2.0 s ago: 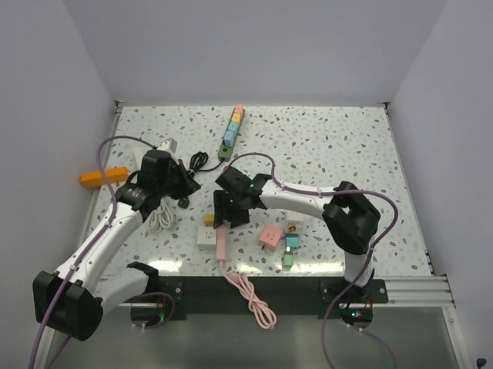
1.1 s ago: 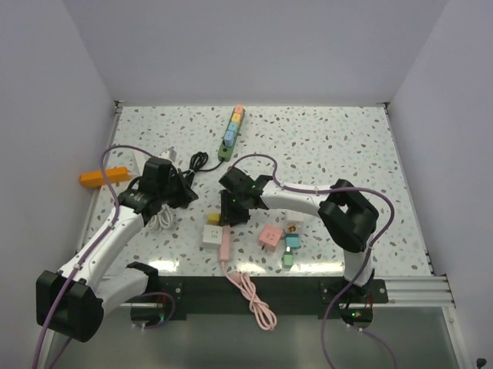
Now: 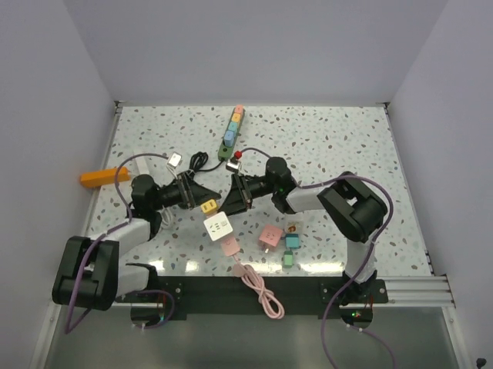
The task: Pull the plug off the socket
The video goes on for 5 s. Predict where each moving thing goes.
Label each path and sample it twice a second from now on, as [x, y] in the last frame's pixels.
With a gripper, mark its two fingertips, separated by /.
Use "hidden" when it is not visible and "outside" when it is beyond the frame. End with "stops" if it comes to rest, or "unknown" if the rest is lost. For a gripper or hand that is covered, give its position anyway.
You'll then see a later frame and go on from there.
pink power strip: [220, 228] [221, 220] [222, 217] [222, 218] [224, 218] [224, 216] [226, 213] [231, 211] [222, 214] [219, 215] [222, 213]
white cube adapter: [218, 226] [222, 225] [223, 224] [228, 216] [230, 213] [230, 212] [233, 211] [238, 209] [262, 192] [289, 191] [301, 190]
yellow plug: [209, 207] [209, 205] [211, 204] [219, 198] [221, 198] [222, 197] [226, 197] [230, 194] [226, 196] [224, 197] [229, 196]
robot's left gripper: [217, 196]/[220, 196] [217, 197]/[217, 195] [217, 193]/[217, 193] [217, 194]/[221, 192] [223, 193]/[228, 191] [219, 195]/[231, 188] [225, 194]/[233, 189] [226, 193]/[231, 190] [221, 193]/[226, 190] [218, 197]/[223, 194] [225, 191]/[230, 189]
robot's right gripper: [219, 214]/[219, 216] [219, 211]/[219, 213] [220, 207]/[227, 209] [236, 190]/[256, 187] [223, 221]/[243, 212] [225, 218]/[239, 214] [226, 217]/[239, 214] [231, 214]/[245, 212] [253, 197]/[266, 196] [279, 190]/[295, 189] [287, 198]/[312, 196]

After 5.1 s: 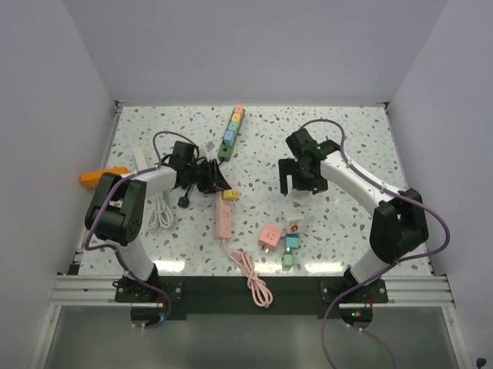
pink power strip: [223, 212] [225, 212] [227, 213] [225, 214] [202, 204] [163, 181] [145, 169] [146, 176] [141, 188] [132, 200] [132, 202]
yellow plug: [230, 195] [232, 195] [234, 195] [258, 193] [284, 196] [291, 203] [290, 204] [290, 204] [290, 204] hidden hidden
robot's left gripper: [226, 191]/[231, 189] [230, 191]/[235, 189] [231, 191]/[236, 189] [230, 193]/[235, 191] [218, 187]/[223, 185] [150, 173]/[157, 169] [123, 162]/[139, 152] [128, 163]/[150, 149] [139, 175]/[160, 161] [140, 181]/[161, 167] [150, 186]/[170, 173]
robot's right gripper: [286, 194]/[312, 193] [238, 188]/[259, 188] [226, 194]/[238, 194] [252, 195]/[261, 196] [281, 199]/[292, 199] [284, 205]/[294, 205] [274, 198]/[299, 198] [240, 162]/[265, 165] [191, 170]/[213, 175] [180, 166]/[193, 175] [217, 180]/[219, 181]

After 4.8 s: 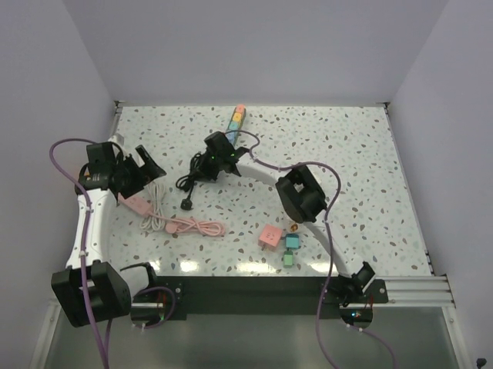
green power strip: [233, 134] [237, 135] [238, 162] [245, 176] [247, 179] [247, 179] [249, 180] [248, 182] [235, 197] stops
blue plug: [230, 137] [246, 135] [243, 163] [253, 181] [255, 184] hidden [255, 185] [256, 189] [248, 206] [242, 208] [244, 208]
light teal plug: [233, 127] [240, 126] [242, 153] [250, 169] [251, 172] [252, 173] hidden hidden hidden hidden hidden
pale orange plug: [236, 118] [235, 118] [241, 143] [246, 159] [248, 161] [248, 162] hidden hidden hidden hidden hidden
salmon pink plug: [240, 109] [230, 111] [240, 134] [242, 149] [244, 151] [244, 152] [244, 152] hidden [236, 170] stops
pink cube adapter: [270, 237] [270, 237] [272, 238] [287, 244] [297, 246] stops
dark teal plug: [292, 241] [292, 241] [292, 241] [303, 244] [311, 243] [315, 242] stops
green plug: [287, 260] [287, 260] [287, 260] [296, 263] [304, 269] [311, 272] stops
robot's left gripper: [144, 187]/[164, 172] [161, 184]/[181, 173] [176, 184]/[195, 174] [179, 191]/[198, 181] [182, 192]/[201, 182] [183, 192]/[202, 182] [183, 191]/[202, 181] [187, 194]/[205, 184] [203, 192]/[218, 182] [220, 200]/[232, 193] [227, 199]/[233, 195]
robot's right gripper: [194, 176]/[195, 177] [249, 187]/[252, 188] [237, 227]/[240, 226] [258, 246]/[261, 246] [263, 248]/[266, 247] [241, 239]/[266, 230] [241, 184]/[263, 177] [246, 193]/[257, 189] [230, 210]/[241, 209] [224, 210]/[234, 211] [224, 210]/[239, 212]

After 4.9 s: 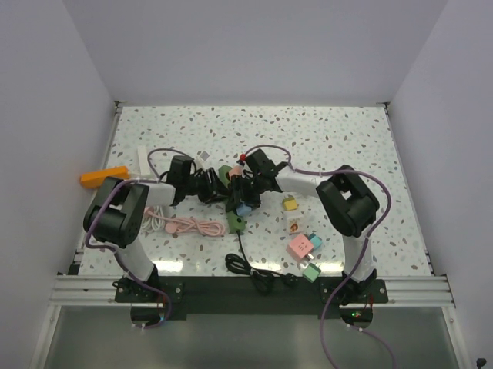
yellow plug: [290, 204] [290, 204] [290, 204] [290, 204] [293, 204] [295, 202] [297, 201] stops
blue plug: [243, 208] [245, 208] [246, 208] [265, 203] [282, 205] stops
light teal plug: hidden [241, 197] [241, 197] [244, 198] [243, 197] [242, 197] [241, 197] [265, 192] [286, 193] [279, 188] [279, 188]
robot's right gripper: [226, 210]/[237, 212] [233, 205]/[250, 206] [240, 212]/[246, 213] [256, 208]/[262, 209] [277, 207]/[293, 208] [254, 190]/[270, 191] [239, 200]/[243, 200] [267, 185]/[272, 186] [275, 195]/[293, 197] [251, 181]/[270, 183] [238, 189]/[242, 190]

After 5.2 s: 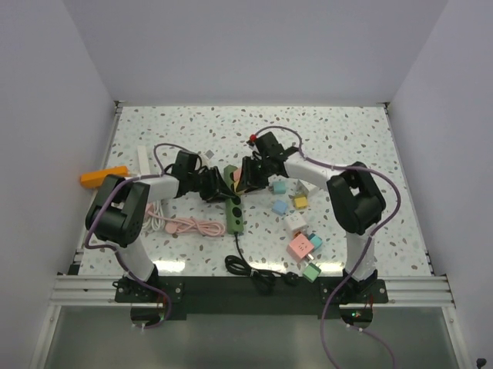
pale orange plug: [240, 186] [256, 182] [271, 181] [289, 194] stops
salmon pink plug: [240, 174] [244, 174] [241, 173] [241, 173] [241, 173] [241, 173] [243, 175] [250, 178] [268, 180] [285, 193] [286, 206]
robot's left gripper: [227, 199]/[233, 195] [236, 197]/[241, 194] [227, 198]/[232, 194] [227, 197]/[232, 194] [227, 197]/[233, 194] [228, 197]/[233, 194] [229, 190]/[240, 185] [235, 190]/[241, 187] [245, 183]/[250, 181] [227, 185]/[234, 182] [228, 183]/[235, 181]
robot's right gripper: [239, 190]/[245, 190] [252, 190]/[258, 190] [270, 186]/[276, 187] [274, 195]/[296, 196] [242, 173]/[262, 175] [237, 172]/[243, 173] [236, 176]/[242, 177] [241, 176]/[247, 178] [263, 176]/[269, 177] [281, 187]/[288, 188] [279, 196]/[301, 201]

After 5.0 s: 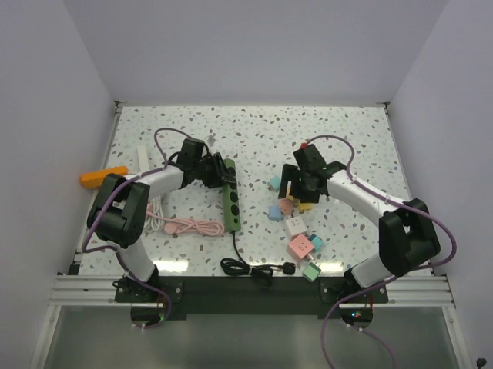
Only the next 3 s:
pink power strip: [132, 201] [129, 202] [123, 205] stops
green power strip: [231, 195] [218, 188] [187, 169] [146, 156] [146, 149] [146, 149] hidden
robot's left gripper: [229, 183]/[235, 180] [224, 182]/[231, 179] [168, 143]/[174, 138] [124, 141]/[130, 134] [118, 162]/[133, 143] [151, 144]/[170, 130] [179, 155]/[197, 153]
robot's right gripper: [280, 197]/[300, 200] [282, 176]/[308, 179] [281, 185]/[307, 186] [277, 184]/[302, 185] [275, 184]/[300, 184] [278, 180]/[304, 181] [303, 179]/[330, 180]

